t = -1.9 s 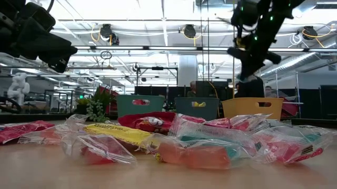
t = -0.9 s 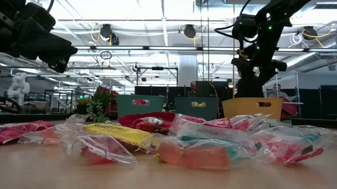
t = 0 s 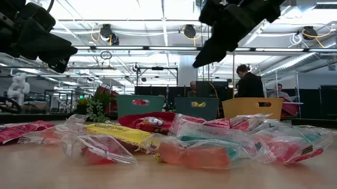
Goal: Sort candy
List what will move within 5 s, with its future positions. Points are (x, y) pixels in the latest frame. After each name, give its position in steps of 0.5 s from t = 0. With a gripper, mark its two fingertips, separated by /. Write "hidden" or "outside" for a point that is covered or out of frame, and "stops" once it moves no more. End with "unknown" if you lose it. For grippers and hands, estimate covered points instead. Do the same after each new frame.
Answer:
red Skittles packet: (176, 121) (176, 121) (180, 122) (178, 87) (191, 80) (174, 75) (156, 70) (143, 76) (141, 98) (141, 103) (141, 103)
red Skittles packet: (147, 122) (147, 122) (150, 125) (154, 92) (174, 87) (156, 112) (146, 128) stops
robot's right gripper: (196, 60)/(193, 66) (158, 81)/(157, 85) (157, 123)/(159, 124) (160, 88)/(160, 88) (176, 80)/(176, 80) (172, 78)/(172, 78) (144, 61)/(144, 61) (137, 68)/(138, 69) (138, 70)/(144, 73) (131, 66)/(137, 71) (105, 60)/(111, 65)

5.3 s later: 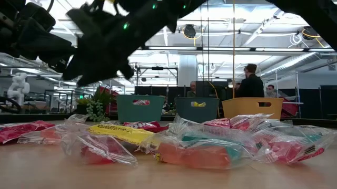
red candy in clear wrapper: (78, 124) (79, 119) (81, 112) (160, 78) (223, 50) hidden hidden hidden hidden hidden hidden
robot's left gripper: (76, 51)/(70, 45) (76, 51)/(70, 45) (76, 51)/(70, 45) (77, 49)/(70, 43) (77, 47)/(71, 41) (77, 37)/(71, 29) (82, 49)/(72, 34) (86, 46)/(75, 27) (85, 45)/(77, 30) (98, 29)/(94, 13) (76, 70)/(68, 60)
robot's right gripper: (68, 76)/(81, 82) (55, 131)/(76, 132) (88, 116)/(89, 116) (170, 40)/(170, 40) (229, 58)/(229, 58) (242, 80)/(245, 80) (235, 80)/(243, 83) (234, 78)/(241, 82) (232, 64)/(235, 68) (246, 69)/(246, 69) (265, 78)/(265, 78)

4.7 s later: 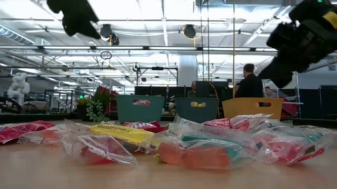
red Skittles packet: (22, 131) (22, 131) (21, 131) (9, 111) (95, 51) (138, 72) (142, 97) (142, 103) stops
robot's left gripper: (100, 38)/(98, 22) (69, 80)/(61, 71) (21, 129)/outside outside (91, 55)/(92, 55) (140, 70)/(141, 70) (139, 75)/(141, 75) (138, 65)/(142, 63) (121, 53)/(124, 48) (91, 96)/(92, 95) (72, 145)/(71, 149)
robot's right gripper: (258, 77)/(258, 77) (265, 77)/(265, 77) stops

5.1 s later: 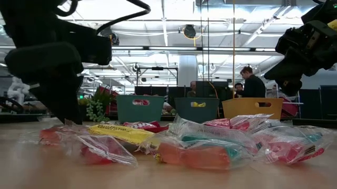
red candy in clear wrapper: (68, 128) (106, 76) (192, 57) (229, 70) hidden hidden hidden hidden hidden hidden hidden
pink candy in clear wrapper: (112, 126) (112, 126) (112, 126) (112, 126) (112, 126) (112, 126) (112, 126) (112, 126) (112, 126) (113, 124) (104, 86)
robot's left gripper: (71, 141)/(71, 142) (117, 65)/(117, 65) (195, 50)/(195, 50) (239, 71)/(239, 71) (244, 79)/(249, 79) (229, 50)/(233, 47) (182, 52)/(188, 50) (137, 54)/(144, 50) (117, 97)/(121, 96) (104, 145)/(106, 147) (97, 91)/(97, 91)
robot's right gripper: (265, 77)/(265, 77) (266, 81)/(266, 81) (267, 82)/(267, 82) (263, 83)/(263, 83) (263, 84)/(263, 84) (263, 85)/(263, 85) (264, 86)/(264, 86) stops

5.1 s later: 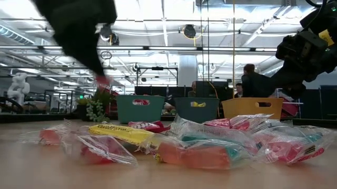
pink candy in clear wrapper: (103, 81) (166, 59) (217, 66) (241, 75) hidden hidden hidden hidden hidden hidden hidden
orange candy in clear wrapper: (49, 136) (49, 136) (49, 136) (49, 136) (49, 136) (49, 136) (49, 136) (49, 136) (49, 136) (52, 136) (34, 108)
red candy in clear wrapper: (84, 133) (84, 133) (84, 133) (84, 133) (84, 133) (84, 133) (84, 133) (84, 133) (84, 133) (97, 118) (79, 103)
robot's left gripper: (106, 80)/(106, 80) (166, 58)/(166, 58) (219, 63)/(219, 63) (246, 76)/(248, 76) (244, 71)/(247, 70) (216, 60)/(219, 58) (163, 58)/(167, 56) (123, 48)/(126, 45) (104, 86)/(108, 80) (51, 164)/(50, 170) (50, 111)/(50, 111)

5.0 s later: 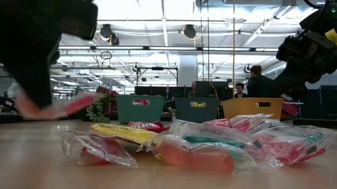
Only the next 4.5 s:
orange candy in clear wrapper: (34, 108) (67, 88) (50, 118) (42, 126) (40, 127) (37, 128) (72, 108) (154, 79) (210, 72) (237, 77)
red candy in clear wrapper: (79, 103) (102, 95) (80, 124) (74, 132) (74, 133) (74, 133) (72, 133) stops
robot's left gripper: (50, 111)/(50, 111) (82, 86)/(83, 86) (86, 86)/(86, 86) (60, 93)/(66, 92) (48, 106)/(63, 103) (37, 145)/(54, 144) (80, 109)/(81, 109) (161, 81)/(161, 81) (218, 66)/(218, 66) (244, 71)/(244, 71)

